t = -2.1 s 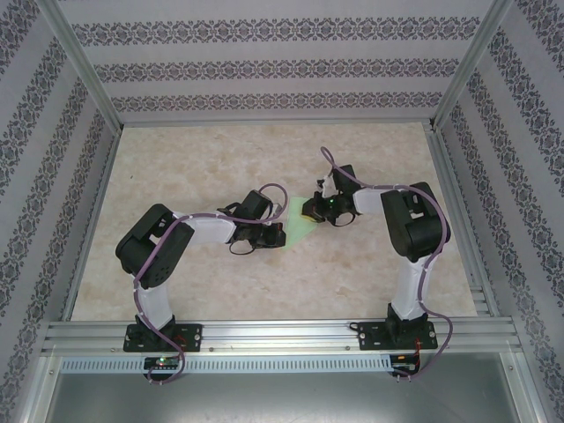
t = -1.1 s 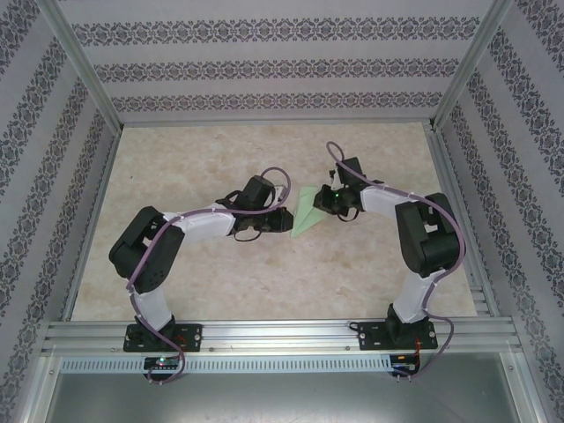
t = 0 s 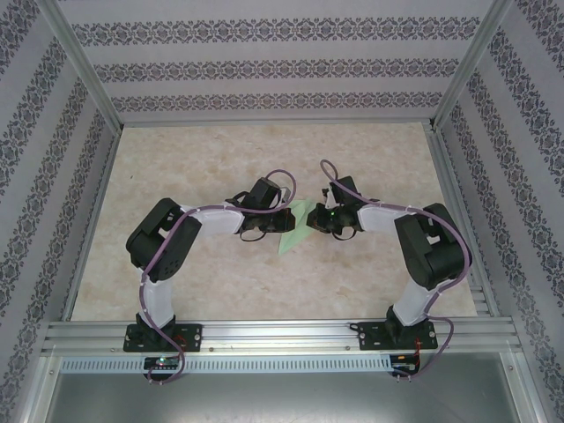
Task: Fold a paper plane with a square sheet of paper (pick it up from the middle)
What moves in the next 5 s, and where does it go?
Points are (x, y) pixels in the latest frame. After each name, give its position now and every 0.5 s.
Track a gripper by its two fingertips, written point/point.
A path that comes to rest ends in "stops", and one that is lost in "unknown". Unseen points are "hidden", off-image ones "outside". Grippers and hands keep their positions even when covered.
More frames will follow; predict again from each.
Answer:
light green folded paper: (296, 223) (296, 224) (295, 225) (295, 225) (295, 225) (294, 226) (293, 227) (292, 227) (292, 226) (292, 226) (287, 214)
robot's left gripper: (292, 226)/(293, 225) (288, 229)/(289, 229) (286, 230)/(287, 230) (286, 230)/(287, 230) (286, 231)/(286, 231) (285, 231)/(286, 231) (286, 232)/(286, 232) (266, 212)/(281, 209) (242, 219)/(268, 213) (237, 220)/(263, 212) (245, 223)/(263, 211)
robot's right gripper: (307, 224)/(308, 225) (305, 226)/(306, 227) (304, 226)/(306, 227) (294, 208)/(294, 208) (294, 210)/(295, 210) (312, 192)/(312, 192) (296, 207)/(296, 207) (299, 198)/(307, 203) (293, 213)/(302, 218) (284, 214)/(290, 219) (282, 211)/(283, 212)

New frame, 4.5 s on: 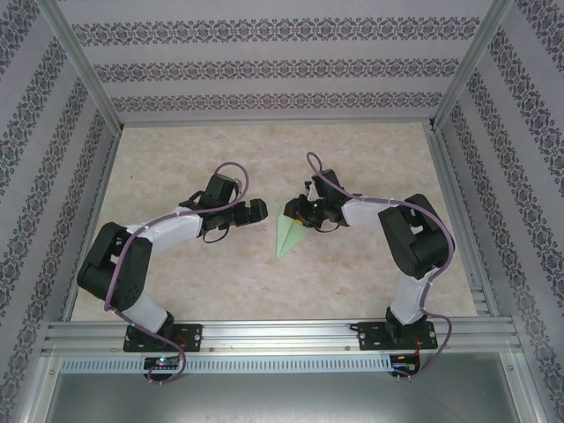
light green folded paper: (292, 226) (287, 214) (283, 201) (279, 188) (262, 185) (261, 201) (271, 212) (273, 213) (278, 214) (290, 218) (289, 219)
robot's left gripper: (237, 220)/(263, 212) (244, 223)/(263, 212) (264, 208)/(273, 196) (271, 197)/(272, 196) (257, 192)/(258, 192) (257, 207)/(262, 208) (273, 211)/(291, 211) (211, 209)/(234, 198) (209, 211)/(232, 198) (214, 211)/(237, 199) (223, 214)/(245, 202)
robot's right gripper: (284, 215)/(290, 219) (282, 212)/(283, 212) (278, 184)/(278, 185) (277, 184)/(278, 187) (305, 182)/(321, 191) (327, 203)/(347, 214) (325, 209)/(344, 219) (260, 222)/(269, 224) (259, 231)/(269, 232) (287, 239)/(298, 235) (285, 222)/(299, 225)

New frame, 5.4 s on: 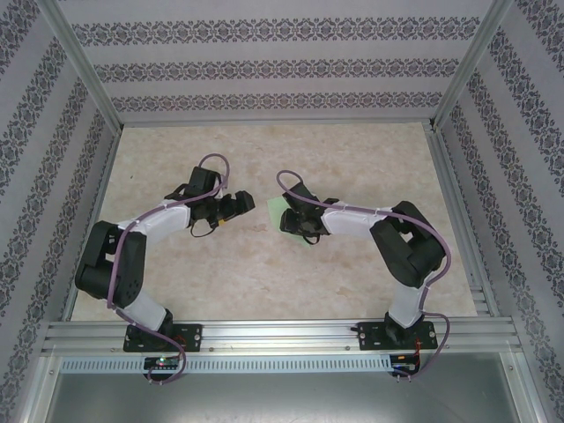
light green folded paper: (289, 219) (285, 220) (282, 221) (280, 222) (278, 219) stops
robot's left gripper: (230, 218)/(252, 207) (239, 227)/(259, 215) (249, 233)/(266, 223) (254, 235)/(270, 225) (263, 239)/(275, 230) (271, 233)/(278, 227) (275, 224)/(276, 223) (275, 221)/(275, 220) (277, 221)/(278, 220) (277, 221)/(278, 220) (260, 217)/(268, 208)
robot's right gripper: (286, 225)/(299, 228) (278, 228)/(288, 226) (279, 218)/(288, 219) (283, 224)/(290, 227) (286, 222)/(293, 226) (286, 222)/(293, 225) (286, 216)/(298, 218) (286, 234)/(298, 224) (278, 231)/(287, 221) stops

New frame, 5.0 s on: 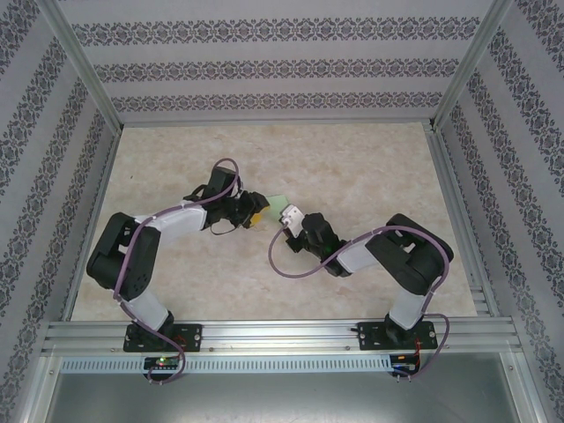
robot's left gripper: (261, 217)/(268, 208) (252, 216)/(261, 206) (264, 224)/(271, 218) (267, 226)/(272, 222) (269, 230)/(274, 226) (271, 230)/(275, 227) (270, 231)/(273, 229) (270, 231)/(273, 229) (270, 232)/(274, 229) (278, 234)/(281, 231) (276, 235)/(279, 233)
robot's right gripper: (284, 225)/(285, 224) (279, 227)/(279, 227) (276, 227)/(277, 227) (276, 234)/(276, 234) (276, 234)/(277, 234) (275, 234)/(276, 234) (274, 234)/(277, 234) (279, 235)/(283, 236) (283, 242)/(284, 242) (283, 242)/(285, 242) (287, 245)/(290, 245)

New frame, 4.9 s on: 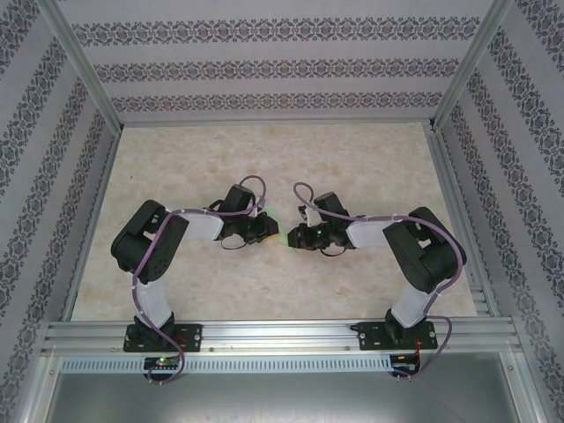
robot's right gripper: (286, 244)/(289, 244) (289, 248)/(291, 248) (283, 244)/(285, 244) (287, 248)/(289, 248) (291, 251)/(293, 251) (283, 239)/(286, 239) (281, 246)/(283, 246) (299, 257)/(300, 258) (284, 241)/(285, 241) (285, 249)/(286, 249) (285, 249)/(285, 249)

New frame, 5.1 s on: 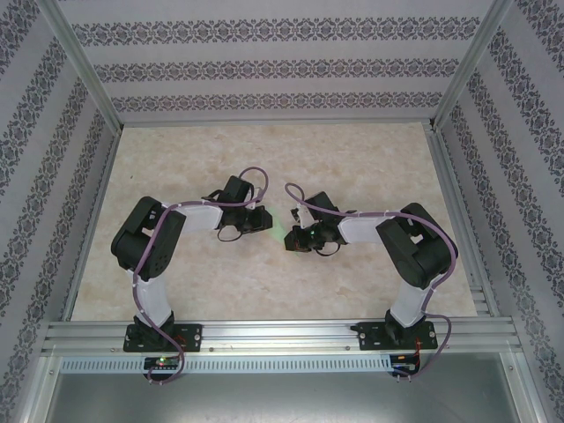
robot's left gripper: (268, 226)/(271, 225) (255, 219)/(257, 219) (239, 210)/(242, 208) (272, 222)/(274, 222) (272, 231)/(273, 230) (252, 216)/(253, 215) (232, 207)/(238, 205) (246, 220)/(264, 216) (267, 226)/(286, 225) (263, 230)/(274, 229) (270, 227)/(271, 227)
robot's right gripper: (285, 249)/(285, 249) (286, 249)/(286, 249) (286, 249)/(287, 249) (286, 249)/(287, 249) (287, 249)/(287, 249) (286, 248)/(287, 248) (282, 241)/(291, 243) (311, 204)/(330, 211) (321, 215)/(342, 223) stops

